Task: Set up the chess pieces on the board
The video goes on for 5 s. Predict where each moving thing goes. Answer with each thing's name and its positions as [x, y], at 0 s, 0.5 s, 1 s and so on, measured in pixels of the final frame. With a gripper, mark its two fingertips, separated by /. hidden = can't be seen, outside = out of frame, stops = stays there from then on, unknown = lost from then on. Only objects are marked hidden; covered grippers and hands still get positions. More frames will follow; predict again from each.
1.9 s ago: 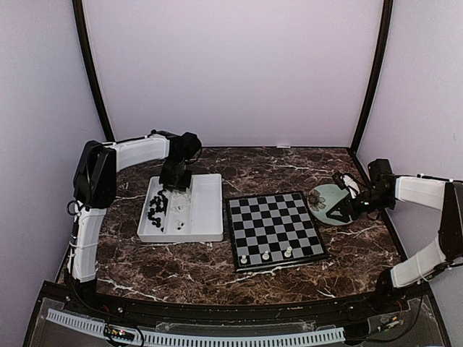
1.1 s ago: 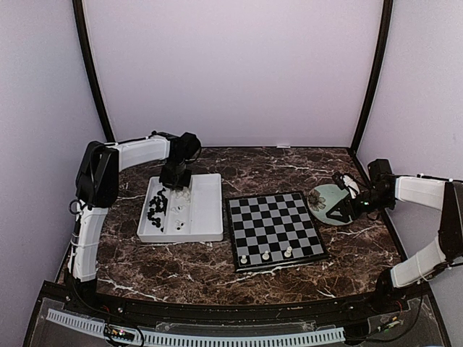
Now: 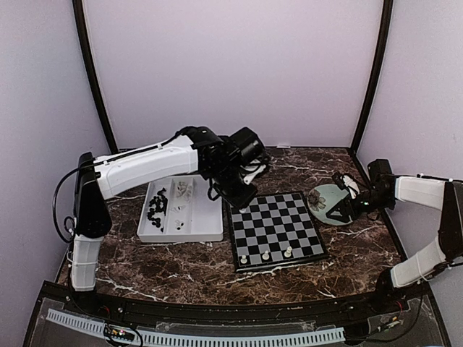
white chess piece: [243, 210] [251, 244] [255, 250] [254, 255] stops
robot's left gripper: [243, 204]/[244, 205] [256, 243]/[258, 244] [258, 245]/[259, 247] [257, 252]/[258, 254] [257, 254]/[258, 255] [257, 254]/[258, 256] [256, 254]/[259, 257] [251, 249]/[257, 257] [205, 177]/[213, 182] [182, 187]/[190, 190] [175, 196]/[183, 199]

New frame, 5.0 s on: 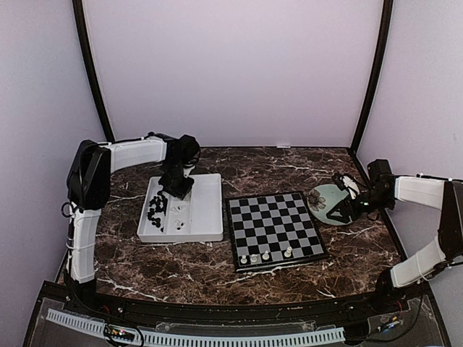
white chess piece: [179, 198] [179, 198] [179, 198] [179, 198] [179, 198] [181, 199] [189, 200] [198, 193] [207, 188] stops
robot's left gripper: [176, 195]/[183, 199] [176, 193]/[182, 197] [175, 191]/[182, 194] [172, 194]/[179, 197] [173, 195]/[176, 197] [174, 190]/[177, 191] [187, 197]/[189, 198] [201, 195]/[203, 196] stops
robot's right gripper: [328, 215]/[336, 209] [328, 216]/[336, 209] [328, 216]/[336, 210] [328, 216]/[336, 210] [328, 216]/[336, 210] [326, 213]/[334, 206] [277, 174]/[282, 166] [215, 175]/[221, 171] [205, 181]/[211, 179] [203, 185]/[205, 184] [203, 188]/[205, 187]

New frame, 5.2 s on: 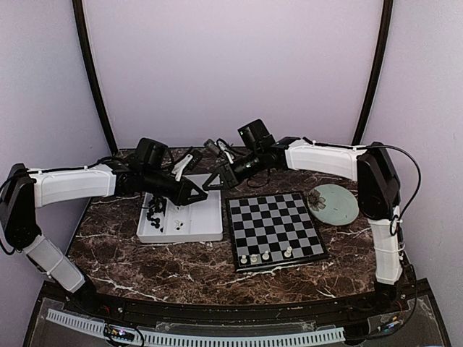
white chess piece: [207, 189] [215, 182] [223, 175] [247, 184] [293, 220] [299, 239] [300, 248] [299, 249] stops
robot's left gripper: [204, 195]/[206, 197] [204, 196]/[206, 197] [204, 196]/[206, 198] [203, 200]/[206, 202] [200, 201]/[202, 203] [199, 201]/[202, 203] [198, 202]/[201, 203] [197, 202]/[200, 203] [197, 202]/[200, 204] [197, 202]/[200, 204] [204, 201]/[207, 203]
robot's right gripper: [204, 189]/[206, 187] [204, 187]/[207, 186] [206, 185]/[207, 185] [244, 165]/[245, 163] [298, 223]/[299, 221] [295, 234]/[295, 231] [297, 245]/[297, 242] [297, 247]/[297, 244] [297, 249]/[297, 246] [296, 250]/[296, 245] [296, 223]/[296, 214]

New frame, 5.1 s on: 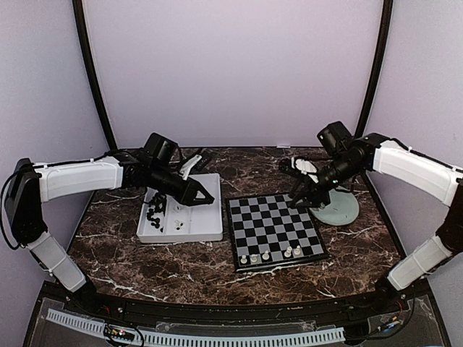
white pawn: [214, 202] [215, 181] [215, 164] hidden hidden [218, 169] [214, 174] [214, 174] [212, 173] [206, 167] [207, 160]
robot's left gripper: [210, 200]/[212, 201] [216, 188]/[218, 187] [213, 160]/[215, 158] [215, 160]/[216, 157] [218, 164]/[219, 161] [216, 169]/[219, 163] [210, 174]/[215, 168] [210, 173]/[214, 168] [212, 172]/[214, 169] [203, 163]/[204, 159] [204, 152]/[204, 148]
robot's right gripper: [290, 207]/[290, 197] [254, 193]/[256, 185] [227, 178]/[232, 170] [216, 171]/[221, 162] [215, 171]/[218, 166] [216, 175]/[217, 173] [215, 177]/[216, 175] [212, 181]/[213, 179] [212, 183]/[214, 179] [236, 161]/[238, 158] [225, 152]/[224, 155]

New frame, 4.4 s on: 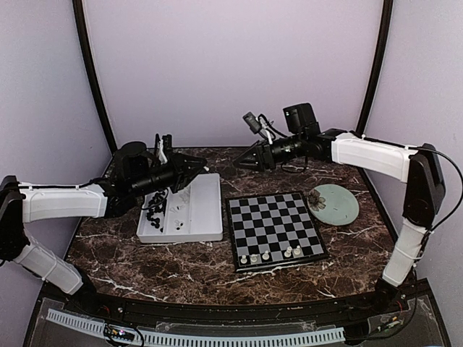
white pawn: [206, 168] [207, 161] [207, 155] [210, 158] [211, 160] [211, 158] [214, 158] [244, 160] [292, 197] [300, 212] [308, 227]
robot's left gripper: [204, 165]/[206, 162] [204, 152]/[204, 149] [206, 153]/[206, 149] [208, 155]/[208, 152] [210, 158]/[210, 154] [211, 157]/[211, 153] [212, 159]/[212, 153] [199, 161]/[203, 151] [176, 155]/[183, 147] [172, 162]/[180, 154] [172, 163]/[180, 155]
robot's right gripper: [233, 165]/[236, 161] [226, 152]/[225, 155] [219, 158]/[218, 161] [215, 157]/[215, 161] [214, 158]/[214, 161] [213, 161]/[213, 163] [214, 162]/[214, 163] [249, 162]/[250, 162] [299, 200]/[299, 199] [314, 235]/[314, 233] [320, 240]/[320, 238]

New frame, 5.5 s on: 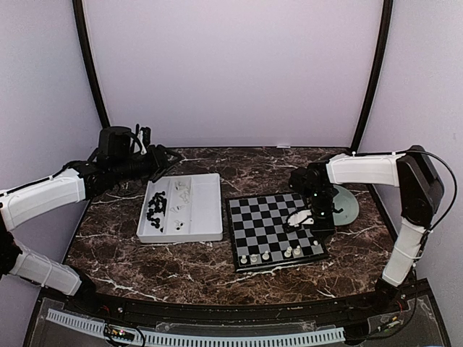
robot's left gripper: [173, 165]/[180, 157] [173, 167]/[181, 159] [174, 167]/[181, 159] [178, 179]/[186, 177] [178, 197]/[186, 197] [179, 181]/[186, 184] [174, 186]/[179, 192] [181, 190]/[184, 199] [189, 194]/[191, 205] [188, 202]/[190, 209] [184, 182]/[190, 184]
robot's right gripper: [321, 241]/[321, 239] [319, 240]/[319, 236] [317, 242]/[317, 233] [311, 210]/[314, 199] [304, 212]/[308, 203] [303, 211]/[307, 202] stops

